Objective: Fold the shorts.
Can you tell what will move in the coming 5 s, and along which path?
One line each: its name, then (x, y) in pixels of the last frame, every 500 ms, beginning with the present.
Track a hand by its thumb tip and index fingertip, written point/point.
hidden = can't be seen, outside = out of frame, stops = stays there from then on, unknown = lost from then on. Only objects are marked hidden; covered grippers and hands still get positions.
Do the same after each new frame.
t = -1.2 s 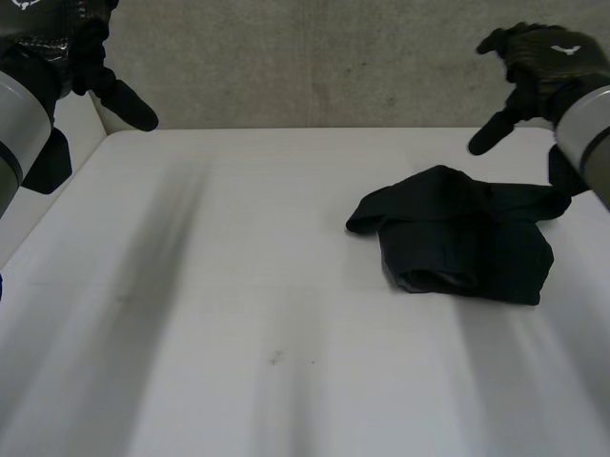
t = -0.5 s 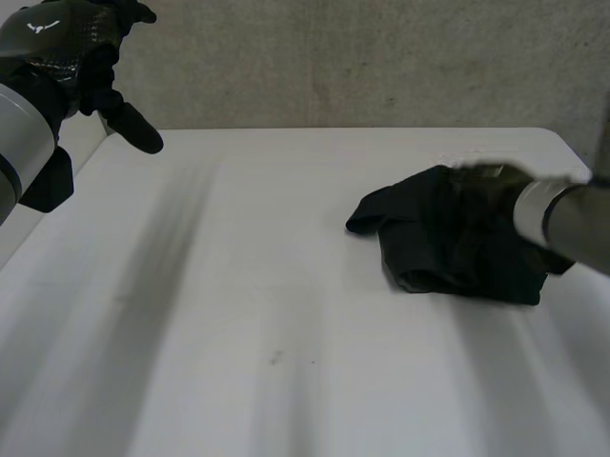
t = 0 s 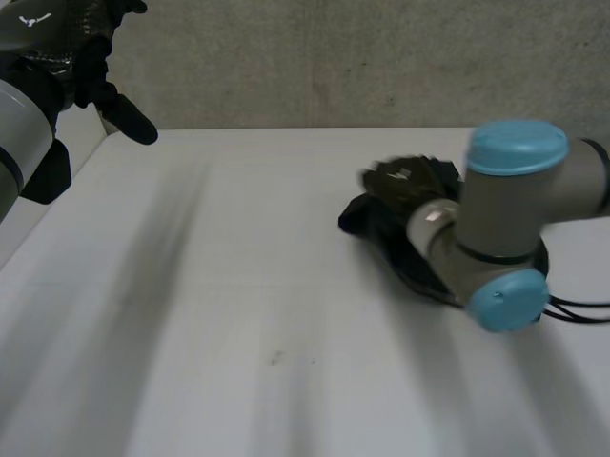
dark green shorts: (448, 233) (369, 260) (291, 287) (322, 284) (353, 281) (362, 275) (365, 270) (346, 262) (294, 252) (303, 141) (292, 180)
left robot hand: (152, 138)/(145, 8) (165, 178)/(162, 61) (178, 218)/(179, 115) (182, 228)/(184, 128) (186, 239)/(188, 140) (194, 242)/(199, 168) (203, 244)/(212, 199) (195, 217)/(207, 185) (163, 146)/(175, 105) (161, 49)/(165, 24) (201, 177)/(203, 145)
right robot hand: (378, 220)/(363, 181) (391, 320)/(352, 259) (403, 420)/(341, 338) (443, 331)/(401, 273) (482, 242)/(461, 207) (465, 265)/(447, 229) (435, 316)/(414, 273) (424, 297)/(402, 252) (441, 172)/(421, 132) (424, 68)/(406, 33) (401, 181)/(379, 150)

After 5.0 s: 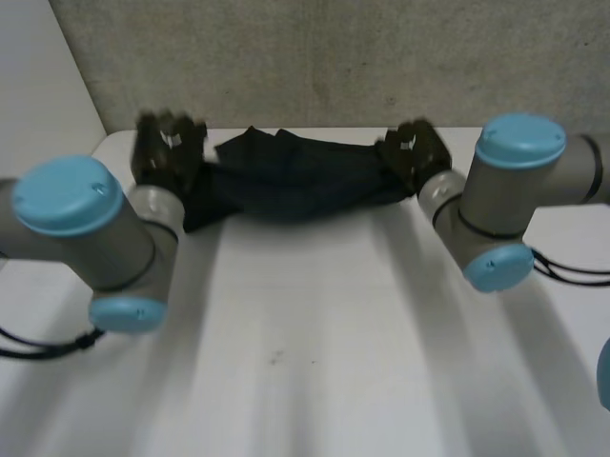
dark green shorts: (292, 180) (307, 262) (325, 327) (324, 318) (324, 318) (324, 318) (324, 318) (323, 316) (322, 316) stops
left robot hand: (201, 177)/(203, 145) (186, 328)/(206, 303) (224, 282)/(233, 239) (280, 226)/(302, 194) (274, 227)/(291, 201) (274, 241)/(291, 212) (262, 250)/(280, 216) (198, 249)/(216, 214) (204, 249)/(222, 218) (209, 253)/(223, 228) (189, 268)/(202, 224)
right robot hand: (401, 181)/(379, 150) (425, 310)/(396, 280) (474, 403)/(443, 363) (478, 382)/(435, 329) (478, 384)/(435, 331) (478, 385)/(436, 332) (478, 385)/(435, 332) (479, 387)/(434, 332) (481, 389)/(434, 333) (481, 390)/(434, 334) (483, 388)/(439, 332)

